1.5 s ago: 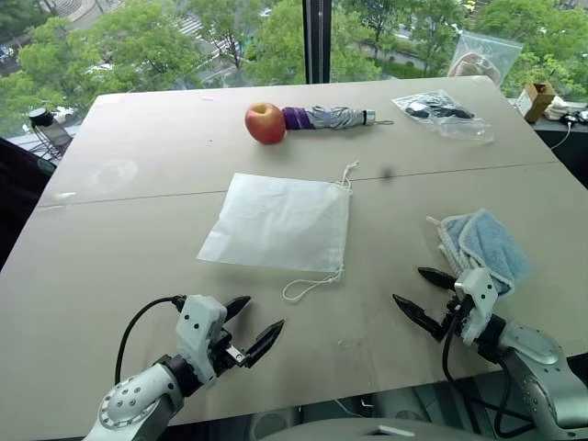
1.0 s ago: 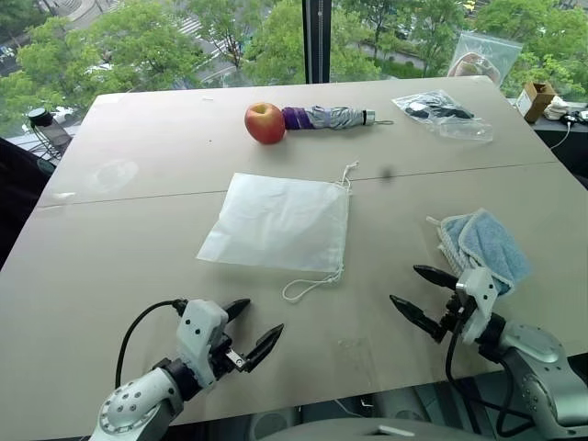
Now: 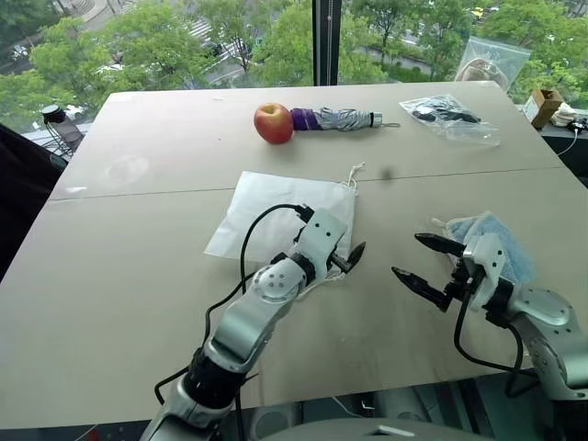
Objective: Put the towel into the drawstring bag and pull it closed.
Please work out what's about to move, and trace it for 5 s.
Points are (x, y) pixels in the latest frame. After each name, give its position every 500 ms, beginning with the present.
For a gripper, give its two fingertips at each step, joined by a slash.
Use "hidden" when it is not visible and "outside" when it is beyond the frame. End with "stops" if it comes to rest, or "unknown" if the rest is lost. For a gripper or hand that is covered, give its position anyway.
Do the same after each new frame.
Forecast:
white drawstring bag: (281, 223) (282, 213) (284, 203) (285, 191) (294, 191) (294, 195) (296, 197) (302, 198) (308, 199) (310, 210) (313, 199)
blue towel: (482, 251) (483, 252) (484, 254) (487, 255) (481, 254) (458, 252) (435, 250) (409, 248) (383, 246) (375, 239) (359, 234)
left gripper: (334, 225)/(366, 242) (319, 219)/(340, 230) (304, 212)/(315, 219) (291, 203)/(296, 206) (298, 204)/(302, 207) (300, 207)/(304, 210) (305, 208)/(309, 211) (313, 209)/(317, 212) (322, 210)/(324, 212) (336, 224)/(339, 226) (348, 226)/(351, 227)
right gripper: (391, 267)/(414, 235) (405, 257)/(431, 227) (418, 247)/(447, 218) (458, 238)/(493, 214) (477, 244)/(487, 239) (458, 259)/(462, 255) (434, 259)/(437, 255) (407, 255)/(409, 251) (380, 251)/(381, 247) (370, 244)/(371, 240) (355, 241)/(357, 237)

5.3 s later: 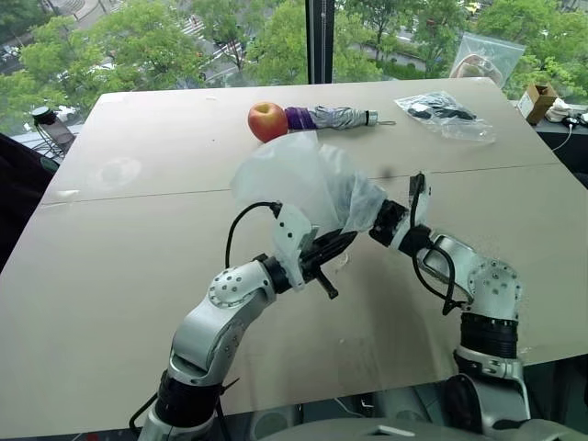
white drawstring bag: (306, 186) (314, 186) (321, 198) (318, 203) (302, 193) (307, 197) (314, 202) (321, 207) (323, 208) (320, 206) (310, 207)
blue towel: (346, 195) (352, 196) (352, 202) (346, 204) (332, 196) (333, 198) (337, 204) (341, 210) (342, 213) (343, 209) (339, 213)
left gripper: (355, 231)/(357, 232) (356, 210)/(359, 212) (344, 196)/(347, 198) (341, 201)/(344, 204) (352, 209)/(354, 211) (354, 209)/(356, 212) (343, 201)/(345, 204) (333, 193)/(335, 196) (328, 191)/(330, 194) (323, 188)/(333, 196) (327, 203)/(345, 222)
right gripper: (345, 202)/(347, 198) (350, 194)/(353, 190) (351, 204)/(353, 200) (342, 213)/(344, 209) (331, 202)/(334, 197) (330, 200)/(334, 196) (351, 213)/(359, 202) (372, 225)/(384, 209) (388, 226)/(396, 216) (407, 199)/(411, 197) (418, 177)/(421, 175)

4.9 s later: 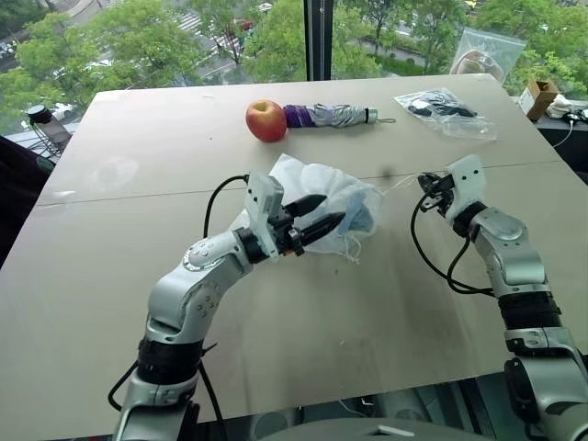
white drawstring bag: (311, 207) (308, 209) (305, 210) (314, 196) (316, 192) (316, 192) (331, 163) (352, 125) (350, 140) (350, 163) (349, 185)
blue towel: (340, 212) (336, 216) (333, 220) (339, 204) (341, 200) (342, 200) (347, 169) (352, 129) (345, 159) (349, 171) (354, 183)
left gripper: (327, 196)/(345, 213) (328, 235)/(343, 256) (328, 274)/(340, 300) (319, 238)/(336, 260) (328, 231)/(349, 249) (338, 232)/(356, 244) (297, 186)/(301, 189) (205, 89)/(210, 90) (166, 71)/(170, 71) (171, 105)/(177, 106) (177, 140)/(183, 141)
right gripper: (418, 177)/(422, 175) (416, 178)/(420, 175) (414, 178)/(418, 175) (413, 177)/(417, 175) (413, 178)/(417, 175) (413, 178)/(417, 175) (444, 150)/(449, 148) (500, 89)/(505, 87) (507, 79)/(512, 76) (472, 113)/(477, 110) (438, 147)/(443, 143)

